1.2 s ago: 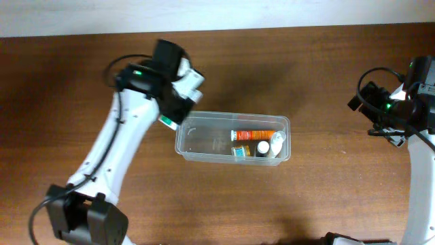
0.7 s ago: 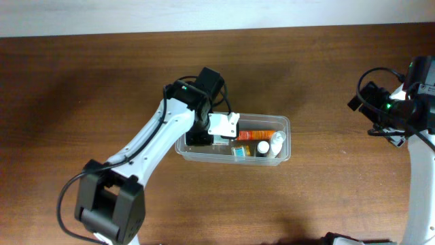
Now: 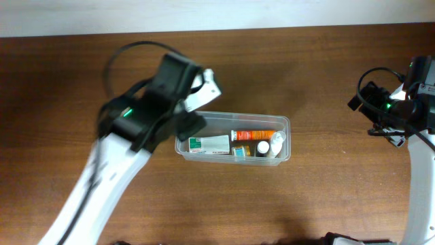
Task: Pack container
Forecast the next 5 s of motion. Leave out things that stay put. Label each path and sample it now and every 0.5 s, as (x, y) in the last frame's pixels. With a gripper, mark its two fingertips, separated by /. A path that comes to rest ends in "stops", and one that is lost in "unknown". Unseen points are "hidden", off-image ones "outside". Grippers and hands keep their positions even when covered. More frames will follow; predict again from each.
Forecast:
robot's left gripper: (170, 87)/(193, 121) (110, 140)/(158, 158) (128, 144)/(168, 147) (113, 150)/(153, 148) (100, 170)/(136, 162) stops
robot's right gripper: (353, 101)/(381, 126) (353, 101)/(381, 126) (353, 101)/(381, 126) (353, 101)/(381, 126) (353, 101)/(381, 126) (353, 101)/(381, 126) (351, 101)/(380, 126) (319, 144)/(356, 147) (307, 163)/(341, 163) stops

